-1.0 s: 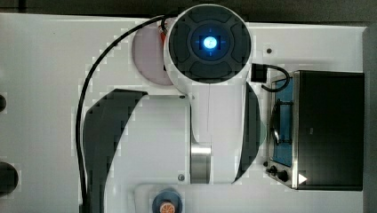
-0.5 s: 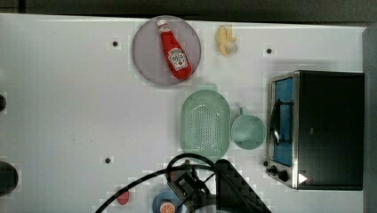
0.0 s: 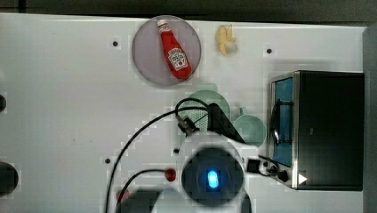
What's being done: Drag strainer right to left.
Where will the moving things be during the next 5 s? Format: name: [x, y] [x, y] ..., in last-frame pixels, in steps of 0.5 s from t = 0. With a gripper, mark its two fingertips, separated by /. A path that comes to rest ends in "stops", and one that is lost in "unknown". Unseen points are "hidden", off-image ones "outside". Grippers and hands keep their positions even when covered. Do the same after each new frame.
green oval strainer: [206, 126] [206, 126] [206, 126] [200, 127] [190, 131] [177, 136] [162, 135] [140, 131] [117, 132] [110, 127] [95, 129]
gripper: [211, 158]/[191, 129] [199, 154]/[190, 128] [190, 132]/[187, 108] [185, 145]/[181, 122] [180, 138]/[178, 114] [161, 145]/[159, 121] [142, 143]/[141, 119] [120, 138]/[119, 114] [107, 138]/[108, 114] [93, 136]/[94, 112] [74, 137]/[75, 113]

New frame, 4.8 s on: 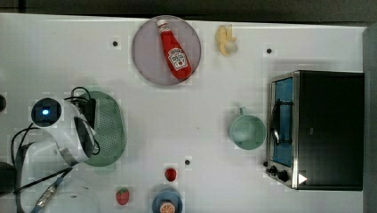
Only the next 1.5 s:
green oval strainer: [100, 129] [89, 130] [83, 130] [83, 130]
gripper: [81, 136]/[83, 112] [70, 138]/[71, 114] [67, 138]/[68, 115] [78, 137]/[71, 112]

